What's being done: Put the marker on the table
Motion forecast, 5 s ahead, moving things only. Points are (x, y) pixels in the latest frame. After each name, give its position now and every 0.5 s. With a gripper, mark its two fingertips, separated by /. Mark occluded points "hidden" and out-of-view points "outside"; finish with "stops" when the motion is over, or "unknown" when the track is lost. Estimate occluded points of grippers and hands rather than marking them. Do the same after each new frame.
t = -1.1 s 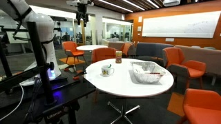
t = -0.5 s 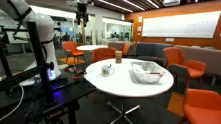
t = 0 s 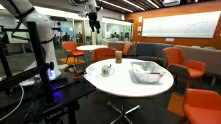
gripper: (99, 33)/(94, 32) (107, 46)/(103, 45) (110, 56)/(107, 55) (108, 61)/(107, 60) (107, 64)/(106, 63) (107, 66)/(106, 64) (108, 68)/(107, 67) (108, 69)/(107, 68) (109, 69)/(108, 68) (109, 68)/(108, 68) (106, 64)/(106, 64)

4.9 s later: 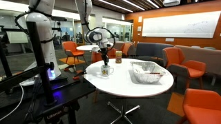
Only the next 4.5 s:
green-capped marker: (105, 67) (102, 62) (101, 58) (99, 54) (100, 54) (106, 59) (110, 66) (110, 68) stops
gripper: (107, 65)/(106, 65) (103, 60)/(103, 60) (106, 56)/(106, 56) (100, 54)/(100, 53) (101, 54)/(101, 53) (108, 59)/(107, 58) (111, 62)/(109, 61) (114, 57)/(110, 55) (112, 51)/(108, 49) (111, 47)/(106, 47)

